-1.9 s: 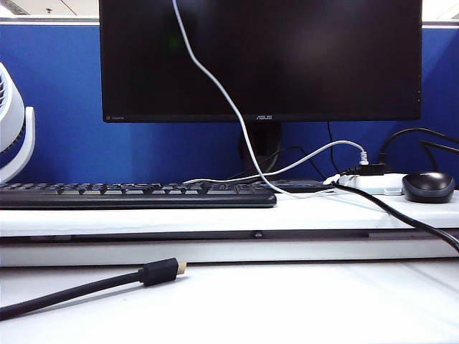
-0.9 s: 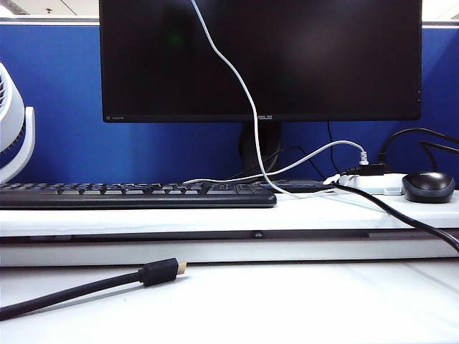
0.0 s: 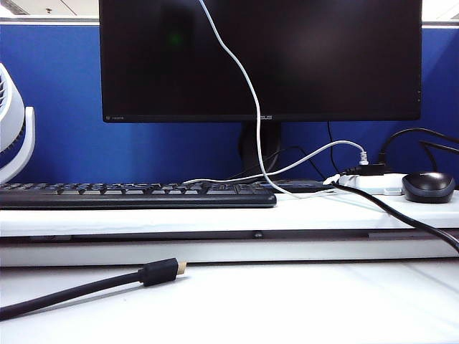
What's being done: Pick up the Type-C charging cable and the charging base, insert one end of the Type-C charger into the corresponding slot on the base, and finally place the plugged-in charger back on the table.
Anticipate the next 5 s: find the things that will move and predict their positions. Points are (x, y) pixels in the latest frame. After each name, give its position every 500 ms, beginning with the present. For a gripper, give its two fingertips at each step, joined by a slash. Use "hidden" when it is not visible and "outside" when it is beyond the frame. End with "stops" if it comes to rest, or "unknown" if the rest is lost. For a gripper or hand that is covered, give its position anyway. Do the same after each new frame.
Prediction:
white Type-C cable: (256, 100) (255, 100) (255, 100) (262, 99) (275, 96) (275, 77) (237, 74) (204, 211) (197, 261) stops
white charging base: hidden hidden hidden hidden hidden (39, 224) (17, 268) (9, 285) stops
black cable with gold connector: (97, 287) (97, 287) (97, 287) (97, 287) (97, 287) (97, 287) (91, 292) stops
robot's left gripper: outside outside outside outside outside outside (246, 0)/outside (238, 17)/outside (215, 50)/(236, 13) (180, 74)/(207, 46) (132, 91)/(162, 74)
robot's right gripper: outside outside outside outside outside outside outside (295, 11)/(297, 13) (259, 24)/(261, 27) (207, 48)/(210, 51) (204, 46)/(207, 49)

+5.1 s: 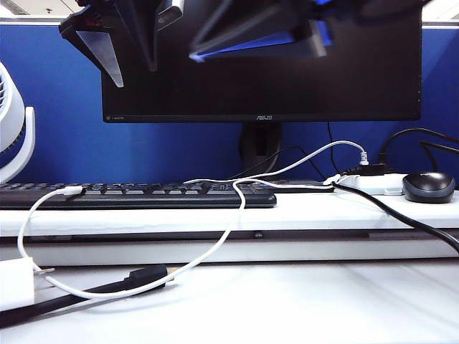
white Type-C cable: (197, 261) (197, 261) (197, 262) (205, 263) (207, 255) (204, 262) (203, 265) (203, 265) (202, 266) stops
white charging base: (9, 285) (9, 285) (9, 285) (9, 289) (21, 277) (140, 142) (255, 88) (289, 152) (306, 185) (320, 187) (329, 188)
robot's left gripper: (132, 91)/(162, 74) (103, 86)/(135, 78) (74, 53)/(108, 44) (73, 49)/(107, 41) (73, 49)/(107, 41) (67, 49)/(102, 43) (75, 48)/(99, 43) stops
robot's right gripper: (196, 46)/(199, 49) (5, 73)/(76, 99) outside outside outside (109, 89)/(127, 85) (258, 64)/(272, 65) (282, 170)/(295, 168) (287, 184)/(300, 180) (313, 193)/(327, 187) (318, 187)/(340, 178)

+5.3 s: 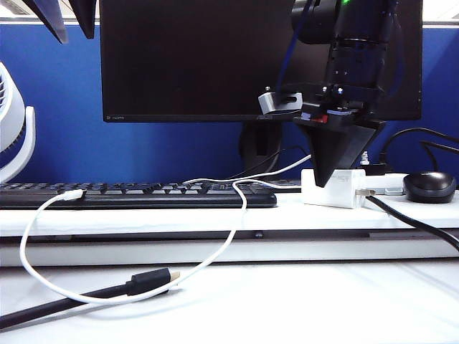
white charging base: (334, 188) (328, 180) (319, 152) (311, 75) (307, 44) (301, 42) (301, 41) (301, 39) stops
robot's left gripper: (75, 48)/(99, 43) (75, 48)/(99, 43) (73, 51)/(98, 46) (61, 107)/(88, 99) (25, 172)/(55, 164) (73, 188)/(100, 182) (77, 199)/(104, 193) (76, 207)/(103, 201) (61, 219)/(90, 212) (74, 218)/(103, 211) (87, 215)/(93, 214)
robot's right gripper: (320, 187)/(340, 179) (319, 207)/(331, 203) (311, 167)/(322, 164) (298, 72)/(311, 72) (292, 57)/(305, 58) (288, 55)/(301, 57) (287, 55)/(301, 57) (287, 53)/(300, 55) stops

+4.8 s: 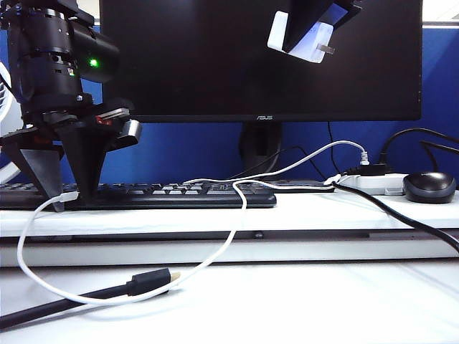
white Type-C cable: (198, 268) (201, 262) (214, 141) (327, 100) (319, 98) (328, 97) (347, 96) (345, 96) (348, 96) (376, 90) (333, 90)
white charging base: (301, 37) (301, 37) (316, 6) hidden hidden hidden hidden hidden hidden hidden hidden
robot's left gripper: (75, 218)/(104, 211) (91, 215)/(93, 214) (180, 48)/(182, 44) outside outside outside outside outside outside outside outside
robot's right gripper: (287, 51)/(300, 53) (287, 51)/(300, 53) outside outside outside outside outside outside outside outside outside

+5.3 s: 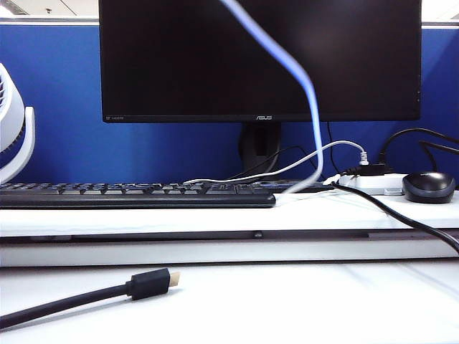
white Type-C cable: (310, 90) (328, 92) (329, 96) (317, 99) (299, 97) (291, 97) (301, 93) (293, 93) (290, 93) (293, 93) (303, 93)

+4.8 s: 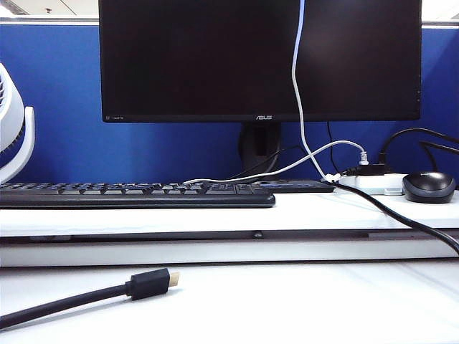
white Type-C cable: (298, 93) (300, 94) (271, 101) (253, 111) stops
white charging base: hidden hidden hidden hidden hidden (336, 183) (332, 187) (331, 187) (312, 188) (300, 188) (299, 188)
robot's right gripper: outside outside outside (311, 44)/(329, 45) (316, 133)/(333, 133) (318, 200)/(352, 200) (326, 166)/(372, 160) (359, 172)/(400, 148) (319, 171)/(365, 169) (290, 166)/(337, 173) (287, 164)/(322, 172)

